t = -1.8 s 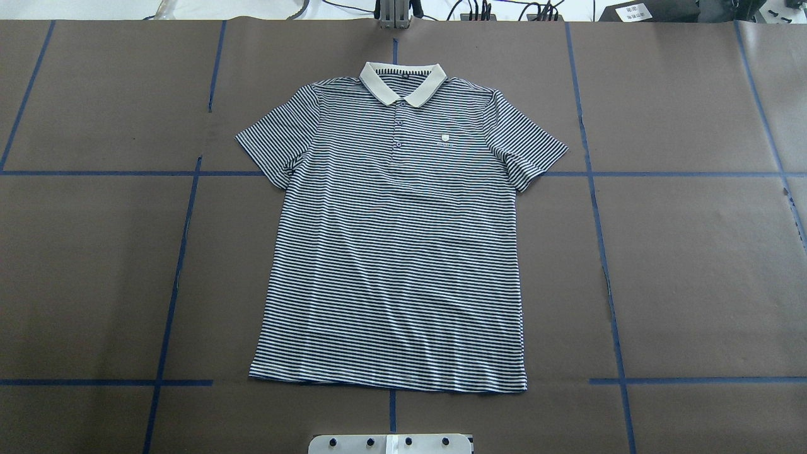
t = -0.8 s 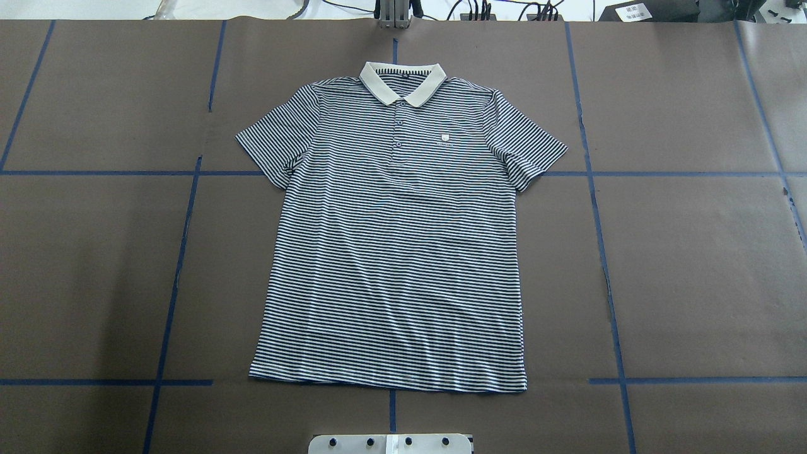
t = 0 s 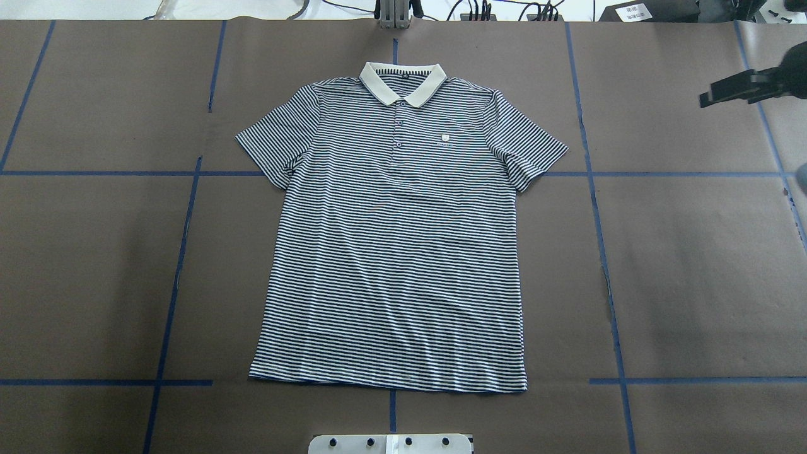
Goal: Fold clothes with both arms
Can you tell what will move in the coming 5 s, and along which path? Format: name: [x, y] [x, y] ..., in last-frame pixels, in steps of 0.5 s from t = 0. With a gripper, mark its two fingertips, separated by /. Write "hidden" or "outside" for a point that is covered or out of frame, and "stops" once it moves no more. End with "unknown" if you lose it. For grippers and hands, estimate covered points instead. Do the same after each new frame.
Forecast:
robot's right gripper: [702, 102]/[746, 99] [572, 98]/[613, 104] [548, 122]/[575, 127] [546, 140]/[571, 144] [546, 147]/[570, 150] [550, 146]/[563, 148] [542, 132]/[542, 132] [488, 123]/[488, 123] [445, 122]/[445, 122] [432, 120]/[449, 126] [435, 100]/[478, 108]

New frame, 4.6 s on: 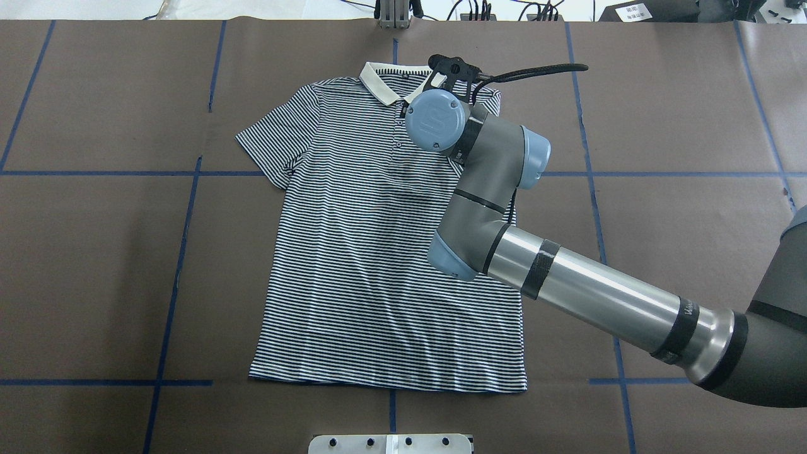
robot's left gripper: outside outside [88, 55]/[124, 70] [178, 64]/[219, 72] [212, 107]/[250, 108] [226, 126]/[255, 127] [231, 128]/[252, 129] [233, 131]/[252, 132] [235, 133]/[251, 134] [242, 134]/[244, 134] [257, 126]/[257, 126]
robot's right gripper: [430, 118]/[451, 125] [440, 95]/[485, 102] [502, 72]/[550, 72] [592, 77]/[637, 72] [634, 93]/[675, 89] [637, 93]/[678, 90] stops

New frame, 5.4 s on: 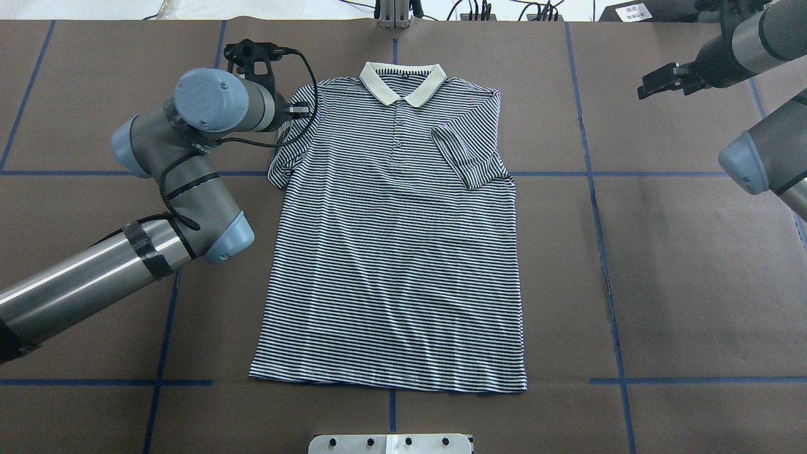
robot's left gripper: [294, 115]/[295, 115] [349, 126]/[350, 126] [349, 136]/[376, 135] [333, 143]/[379, 146] [308, 192]/[355, 201] [277, 269]/[322, 279] [261, 340]/[289, 342] [244, 358]/[272, 360] [247, 369]/[269, 370] [253, 374]/[268, 375] [263, 374]/[264, 374]
robot's right gripper: [640, 94]/[682, 91] [639, 95]/[681, 91] [638, 93]/[680, 90] [608, 99]/[650, 101] [564, 204]/[609, 210] [534, 311]/[577, 320] [527, 338]/[565, 347] stops

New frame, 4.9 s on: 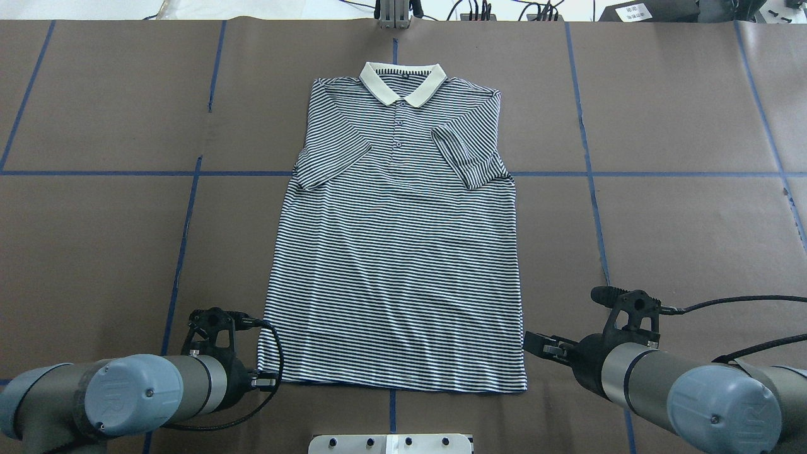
striped polo shirt: [395, 237] [396, 237] [397, 237] [398, 237] [398, 237] [398, 237] [403, 249] [407, 258] [407, 228] [406, 201] [406, 198]
robot's left gripper: [263, 375]/[263, 375] [268, 374]/[268, 374] [278, 374]/[278, 374] [280, 374]/[280, 374] [280, 374]/[281, 374] [281, 374]/[281, 374] [281, 376]/[282, 376] [254, 378]/[255, 378] [254, 274]/[255, 274] [259, 169]/[260, 170] [282, 138]/[283, 138]
robot's right gripper: [527, 337]/[565, 346] [513, 348]/[548, 359] [506, 358]/[534, 368] [507, 363]/[534, 372] [507, 370]/[530, 378] [517, 374]/[517, 374] [534, 370]/[535, 371] [580, 383]/[580, 383] [569, 319]/[570, 320] [548, 208]/[549, 208] [531, 144]/[532, 144]

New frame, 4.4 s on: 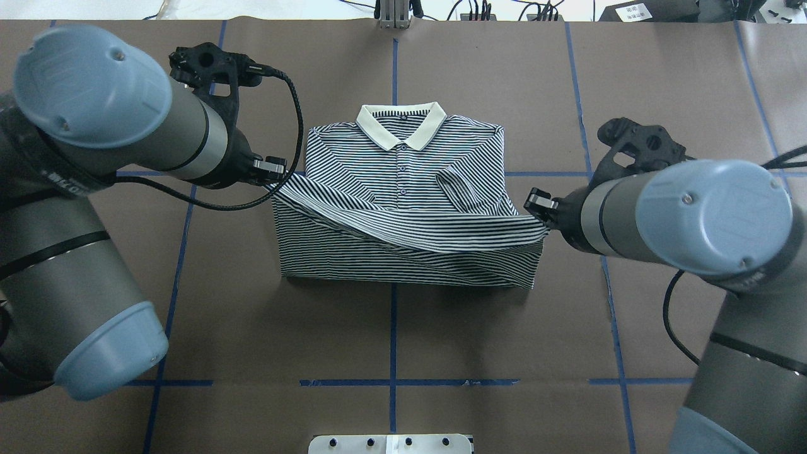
robot's left gripper: [257, 178]/[258, 178] [279, 139]/[280, 140] [290, 132]/[291, 132] [288, 136]/[289, 136] [282, 136]/[297, 139] [260, 145]/[302, 156] [255, 220]/[297, 229] [282, 261]/[299, 263] [283, 264]/[298, 265] [284, 264]/[296, 266] [289, 263]/[289, 263]
robot's right gripper: [549, 220]/[550, 221] [533, 148]/[534, 148] [507, 127]/[507, 128] [509, 132]/[509, 133] [513, 132]/[515, 132] [516, 118]/[551, 125] [523, 117]/[567, 124] stops

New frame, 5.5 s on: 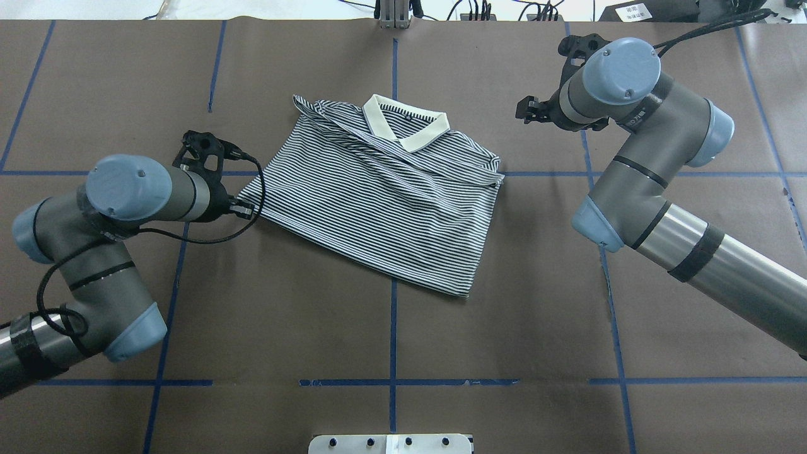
striped polo shirt: [378, 189] [319, 166] [298, 149] [298, 150] [298, 150] [298, 150] [299, 150] [321, 157] [365, 170] [375, 176] [382, 180]
robot's left gripper: [238, 201]/[239, 201] [204, 97]/[205, 97] [195, 64]/[201, 67] [167, 48]/[204, 68] [164, 47]/[204, 69] [165, 48]/[204, 70] [165, 49]/[204, 70] [165, 49]/[205, 71] [172, 51]/[211, 73] [174, 56]/[213, 79] [175, 59]/[214, 81]
robot's right gripper: [527, 120]/[571, 127] [523, 119]/[567, 126] [507, 116]/[550, 127] [442, 112]/[471, 129] [387, 120]/[410, 137] [379, 134]/[400, 148] [389, 143]/[392, 144] [415, 151]/[418, 153] [466, 195]/[468, 197] [472, 208]/[484, 214] [441, 216]/[485, 225]

